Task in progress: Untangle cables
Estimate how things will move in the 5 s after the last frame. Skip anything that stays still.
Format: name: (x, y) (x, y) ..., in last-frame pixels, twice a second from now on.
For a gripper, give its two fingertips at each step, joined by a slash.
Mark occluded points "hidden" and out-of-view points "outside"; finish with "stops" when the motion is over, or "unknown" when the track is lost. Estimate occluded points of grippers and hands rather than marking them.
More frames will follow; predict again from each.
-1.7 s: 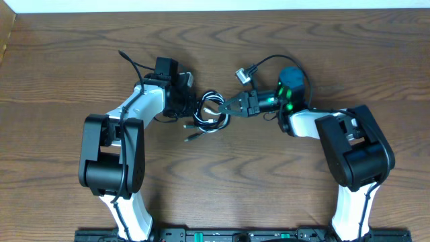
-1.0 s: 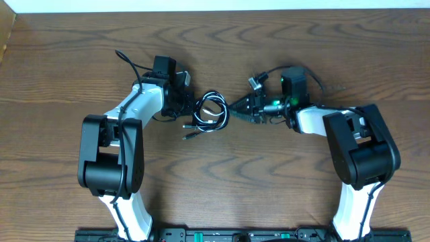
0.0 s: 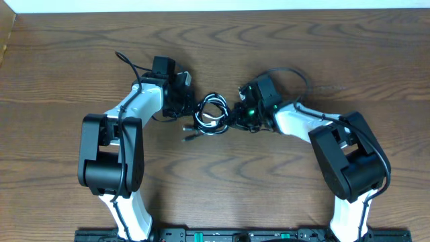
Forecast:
black cable: (210, 117) (218, 124) (222, 128) (221, 128) (221, 128) (223, 128) (232, 128) (241, 128) (245, 132) (250, 138) (236, 124)
white cable: (212, 116) (219, 122) (222, 125) (222, 125) (222, 125) (223, 126) (232, 127) (240, 128) (245, 131) (250, 138) (236, 127)
robot's left gripper: (192, 111)/(197, 110) (191, 110)/(197, 110) (195, 117)/(204, 116) (203, 121)/(212, 121) (202, 121)/(210, 120) (198, 119)/(206, 119) (182, 115)/(193, 115) (194, 120)/(203, 119) (214, 132)/(222, 130) (230, 131)/(231, 131) (226, 114)/(227, 114)
robot's right gripper: (225, 123)/(225, 123) (243, 129)/(243, 129) (235, 125)/(243, 124) (236, 128)/(244, 127) (241, 137)/(247, 135) (255, 138)/(264, 135) (279, 127)/(289, 124) (263, 124)/(273, 122) (262, 122)/(272, 122) stops

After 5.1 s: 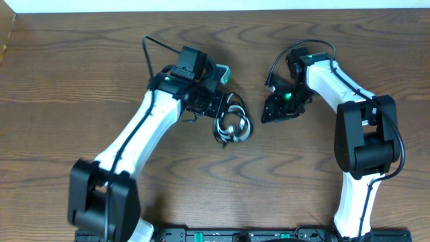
black cable: (232, 120) (222, 119) (222, 117) (228, 116) (229, 110) (230, 105) (229, 102) (230, 95) (225, 97) (223, 99) (222, 112)
white cable: (232, 124) (222, 120) (222, 118) (228, 116) (230, 113) (230, 110) (229, 106) (232, 102) (227, 102) (225, 103) (221, 117)
robot's left gripper: (226, 107)/(227, 108) (213, 107)/(214, 107) (215, 103)/(216, 104) (230, 108)/(231, 108) (232, 106)/(233, 106) (236, 82)/(237, 82) (236, 75)/(237, 75) (239, 71)/(240, 71) (234, 77)/(235, 77) (231, 88)/(232, 88) (237, 102)/(238, 103)
robot's right gripper: (263, 121)/(273, 120) (259, 120)/(269, 119) (258, 118)/(267, 118) (250, 118)/(257, 117) (244, 112)/(247, 112) (242, 96)/(241, 96) (243, 95)/(242, 95) (243, 97)/(243, 97) (253, 93)/(254, 94) (253, 89)/(259, 90) (246, 97)/(254, 95)

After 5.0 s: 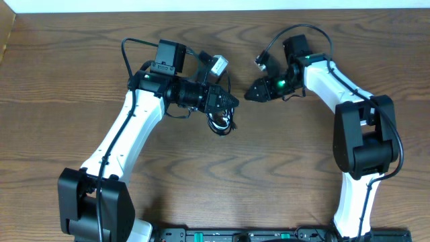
robot's left gripper: (237, 102)/(238, 103) (235, 98)/(236, 98) (202, 87)/(217, 86) (190, 112)/(205, 108) (174, 104)/(194, 94) (146, 106)/(154, 100) (147, 106)/(154, 100) (147, 106)/(154, 100) (158, 98)/(171, 92) (193, 102)/(210, 101) (196, 112)/(212, 110)
robot's right gripper: (246, 97)/(254, 95) (255, 101)/(265, 102) (254, 104)/(265, 105) (243, 110)/(255, 109) (214, 120)/(225, 113) (198, 107)/(206, 103) (204, 102)/(214, 100) (190, 108)/(202, 106) (222, 109)/(237, 108) (237, 122)/(256, 120) (235, 121)/(255, 119)

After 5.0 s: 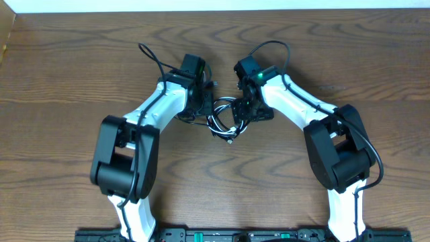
black cable: (218, 114) (218, 114) (211, 122) (211, 125) (212, 126) (212, 126) (212, 126) (212, 126) (212, 126) (210, 126) (208, 125)
white cable: (226, 119) (226, 119) (219, 126) (223, 130) (224, 130) (224, 130) (224, 130) (224, 130) (223, 129) (215, 128) (210, 125)
robot's left gripper: (196, 112)/(212, 110) (192, 111)/(205, 109) (177, 110)/(190, 108) (166, 109)/(177, 102) (190, 113)/(205, 108) (197, 119)/(214, 115) (194, 120)/(212, 117) (194, 124)/(212, 120) (194, 125)/(213, 124) (171, 122)/(191, 120) (159, 124)/(179, 118)
robot's right gripper: (235, 121)/(255, 119) (235, 122)/(256, 119) (239, 127)/(259, 123) (239, 129)/(259, 123) (236, 128)/(258, 120) (242, 121)/(265, 113) stops

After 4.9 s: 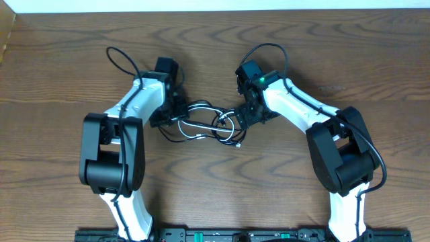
robot's left gripper: (161, 124)/(182, 118) (153, 122)/(170, 112) (151, 109)/(166, 100) (182, 119)/(189, 115) (204, 125)/(211, 122) (200, 113)/(208, 110) (194, 96)/(201, 93) (158, 100)/(163, 96) (145, 95)/(152, 90) (164, 110)/(172, 105) (144, 116)/(153, 110)
robot's right gripper: (243, 124)/(266, 115) (245, 124)/(265, 116) (236, 117)/(257, 108) (237, 114)/(244, 111) (235, 125)/(236, 125) (237, 124)/(238, 124) (237, 124)/(239, 123) (244, 119)/(246, 119) (237, 121)/(242, 120) (241, 119)/(251, 116) (232, 130)/(238, 129)

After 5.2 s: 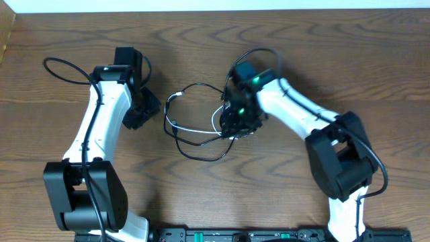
black cable: (207, 123) (201, 121) (189, 112) (183, 107) (183, 107) (187, 109) (189, 110) stops
white cable: (210, 121) (205, 121) (191, 112) (185, 108) (185, 108) (189, 110) (192, 112) stops
robot's left gripper: (142, 123)/(152, 116) (142, 130)/(152, 123) (142, 130)/(152, 123) (151, 138)/(161, 131) (166, 137)/(175, 128) (176, 138)/(185, 130) (179, 139)/(188, 130) (181, 146)/(191, 138) (188, 148)/(198, 141) (187, 142)/(197, 134) (186, 144)/(194, 136)
robot's right gripper: (222, 137)/(233, 135) (214, 143)/(228, 144) (181, 129)/(194, 129) (199, 115)/(217, 115) (208, 94)/(209, 94) (213, 109)/(213, 109) (207, 125)/(207, 125) (205, 122)/(213, 120) (217, 121)/(230, 116) (218, 134)/(223, 133) (219, 127)/(229, 126)

